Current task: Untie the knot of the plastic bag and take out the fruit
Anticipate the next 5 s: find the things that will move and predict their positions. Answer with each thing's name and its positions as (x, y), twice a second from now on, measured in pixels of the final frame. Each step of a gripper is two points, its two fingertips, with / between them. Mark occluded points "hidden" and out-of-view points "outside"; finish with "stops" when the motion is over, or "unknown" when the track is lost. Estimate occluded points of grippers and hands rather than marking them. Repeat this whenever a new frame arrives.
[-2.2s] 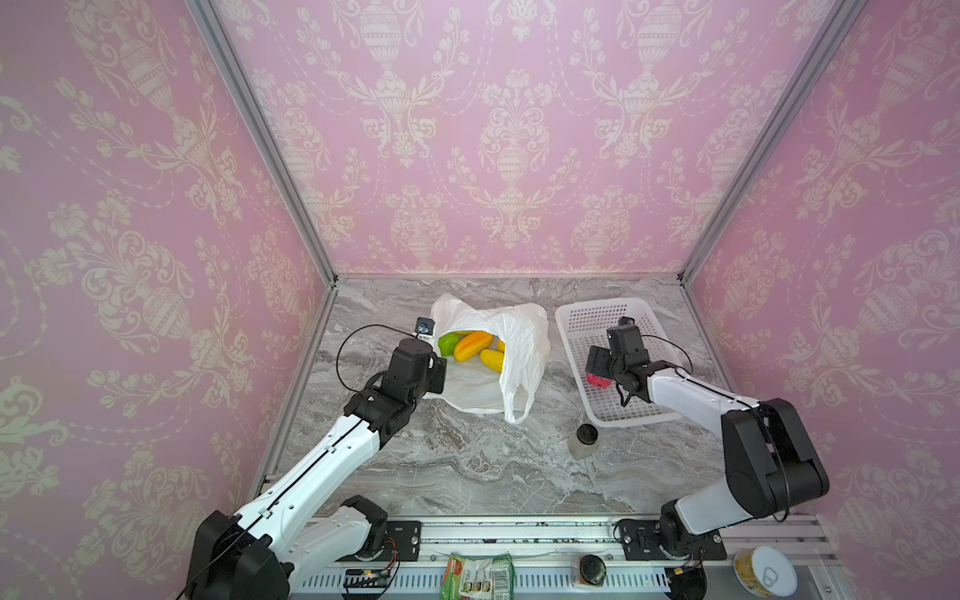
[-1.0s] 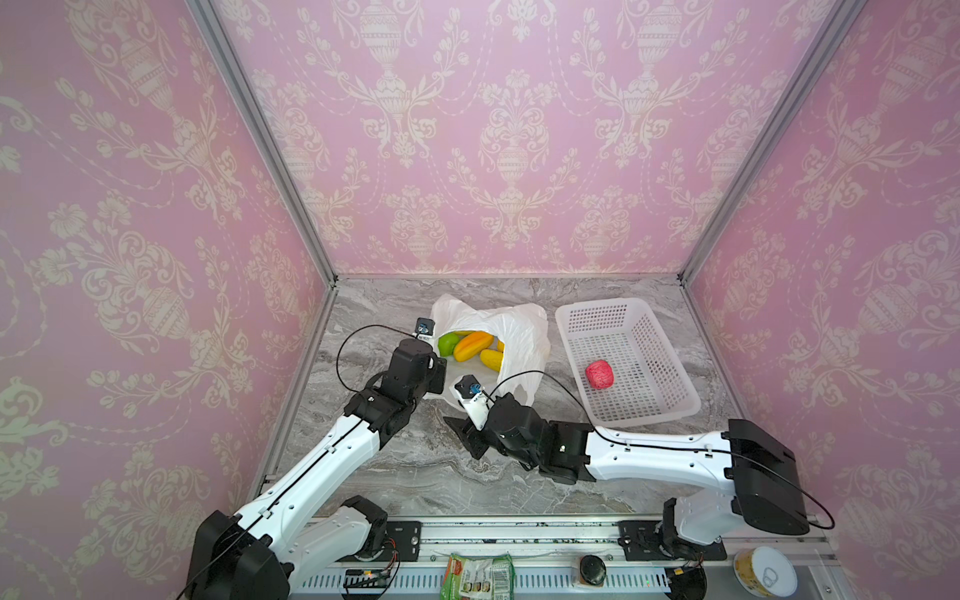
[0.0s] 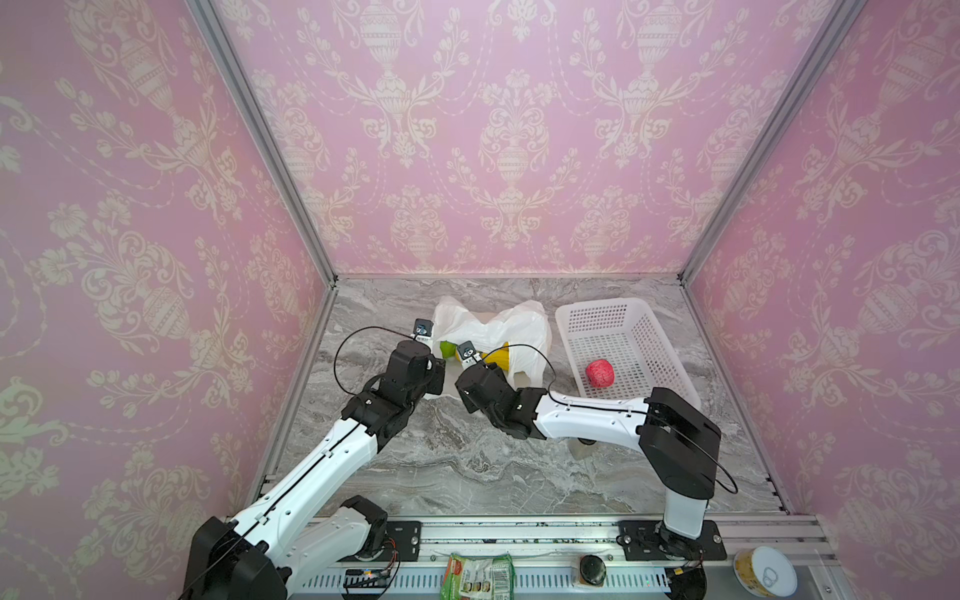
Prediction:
yellow oblong fruit: (498, 361) (498, 361) (499, 361) (499, 361) hidden hidden hidden (492, 371) (493, 374) (517, 375) (580, 367)
robot's right gripper: (460, 379)/(480, 368) (460, 394)/(471, 384) (471, 368)/(492, 358) (479, 367)/(510, 352) (493, 362)/(521, 346) (488, 363)/(512, 347) (493, 356)/(510, 347) (485, 370)/(494, 364) (480, 382)/(488, 375) (505, 367)/(511, 359) (605, 328)/(615, 330)

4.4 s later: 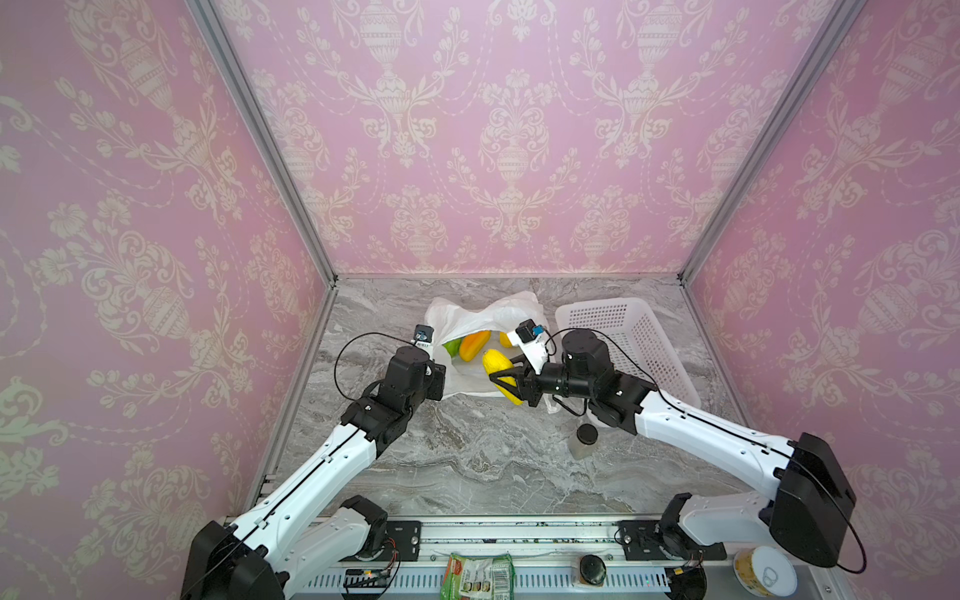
red round fruit: hidden hidden (592, 364) (583, 352) stops
yellow oblong fruit: (504, 376) (567, 369) (614, 363) (607, 363) stops
robot's right gripper: (491, 376)/(497, 368) (586, 330)/(596, 330) (607, 354)/(615, 359) (604, 352)/(627, 367) (569, 349)/(595, 349) (465, 399)/(482, 385) (482, 379)/(496, 375) (458, 389)/(487, 380) (462, 362)/(492, 362) (459, 348)/(488, 353) (468, 343)/(490, 349)

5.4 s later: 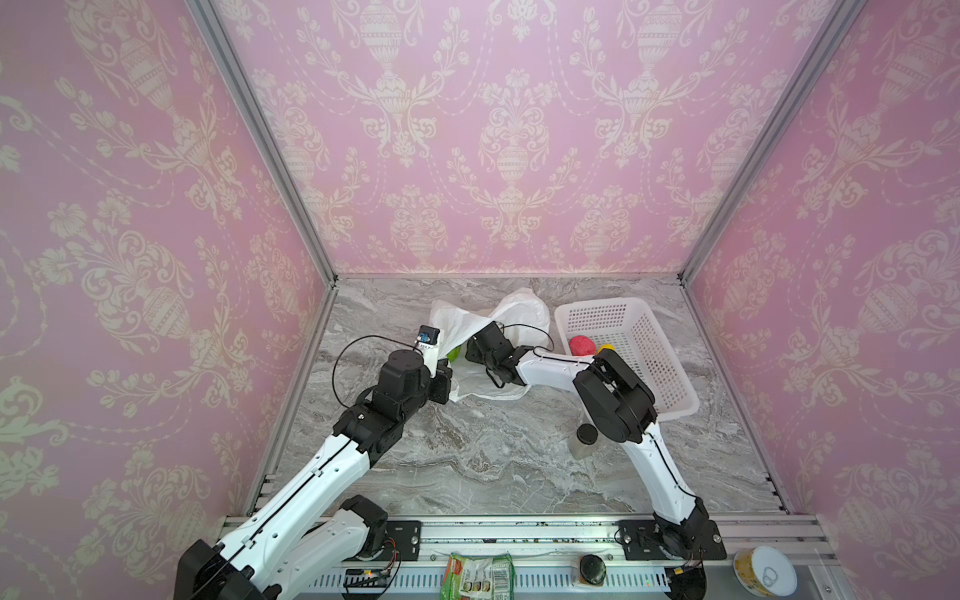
orange oblong fruit: hidden (488, 339) (461, 358) (482, 356) (594, 335) (642, 339) (635, 343) (630, 338) stops
robot's right gripper: (469, 343)/(484, 347) (480, 345)/(492, 347) (461, 377)/(471, 375) (476, 386)/(485, 379) (597, 338)/(608, 338) (637, 356)/(646, 362) (623, 357)/(631, 362) (611, 341)/(631, 352) (620, 348)/(645, 361) (586, 338)/(608, 336) (475, 397)/(492, 380)

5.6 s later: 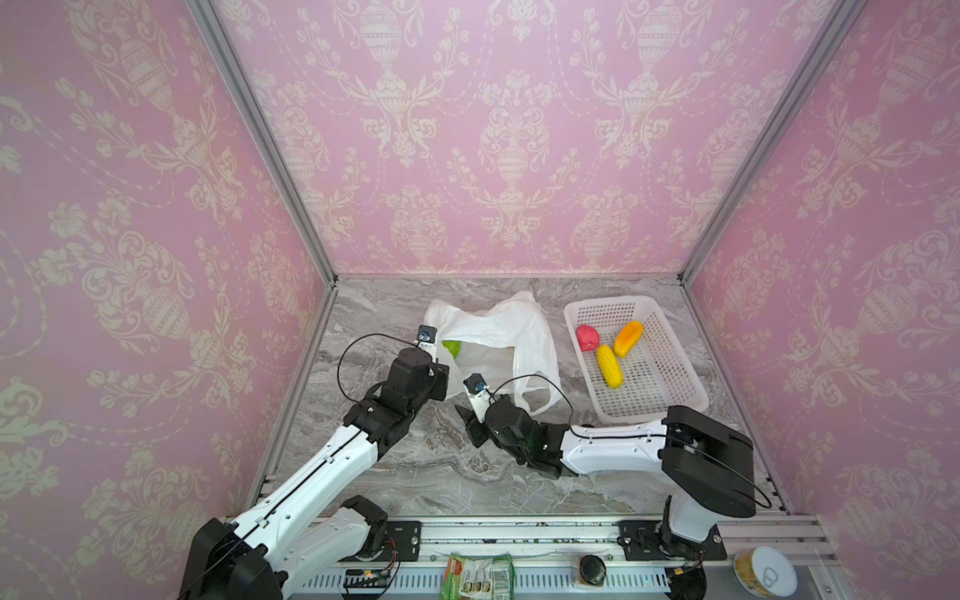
white plastic bag: (495, 349) (494, 349) (493, 348) (486, 355) (481, 361) (479, 365) stops
green round fruit: (450, 346) (450, 347) (450, 348) (446, 352) (440, 352) (436, 353) (434, 354) (478, 355) (526, 356) (573, 357) (616, 358)
robot's right gripper: (456, 405)/(468, 396) (470, 383)/(485, 376) (459, 364)/(484, 357) (439, 390)/(465, 382) (441, 380)/(470, 373) (420, 361)/(451, 357) (427, 363)/(447, 359) (438, 392)/(457, 381) (461, 403)/(479, 383) (566, 354)/(590, 347) (621, 352)/(642, 360)

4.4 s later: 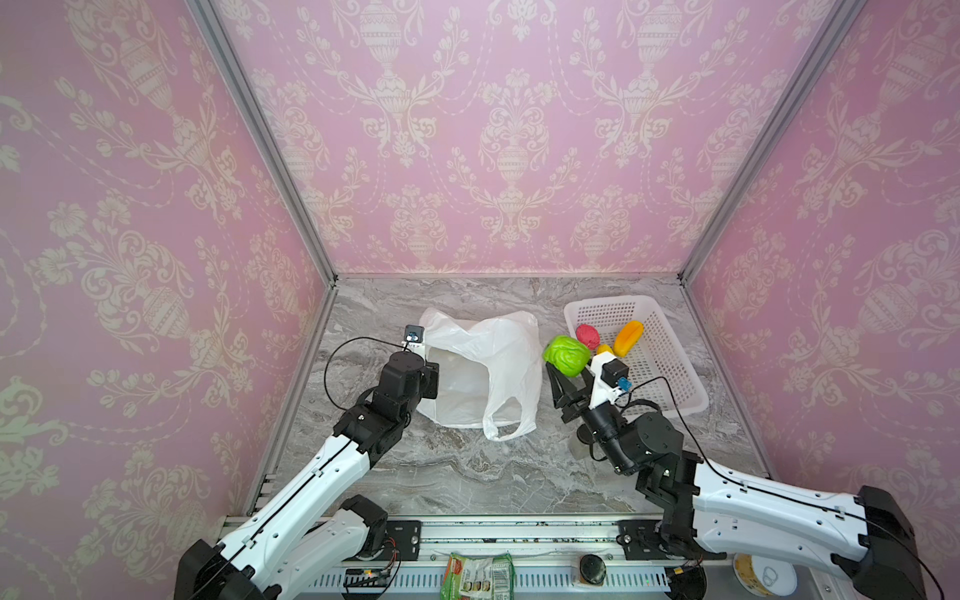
green round fruit: (567, 357) (610, 358) (618, 361) (610, 362) (610, 386) (609, 399) stops
robot's right gripper: (548, 363)/(572, 353) (624, 348)/(646, 356) (604, 366)/(623, 375) (598, 363)/(621, 374) (606, 352)/(634, 366) (550, 368)/(572, 360) (460, 415)/(476, 398) (454, 393)/(468, 385) (486, 375)/(508, 370) (493, 365)/(525, 357) (482, 372)/(519, 361)

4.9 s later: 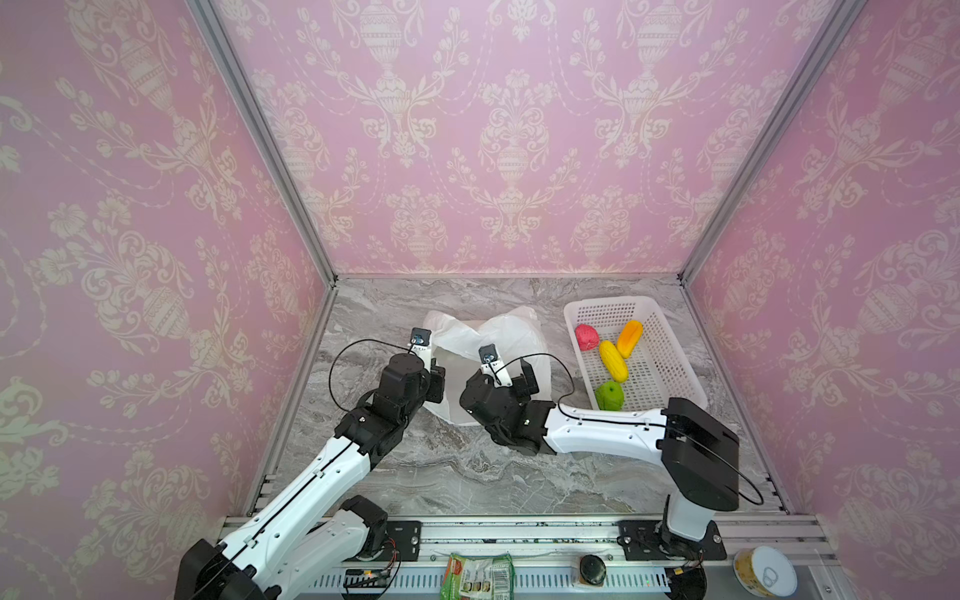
robot's right gripper: (481, 370)/(520, 360) (518, 356)/(524, 354) (553, 329)/(555, 329) (511, 351)/(541, 337) (452, 395)/(465, 386) (450, 399)/(460, 395) (464, 378)/(486, 372) (473, 359)/(505, 353) (491, 345)/(524, 340) (499, 347)/(524, 344) (472, 365)/(494, 356)

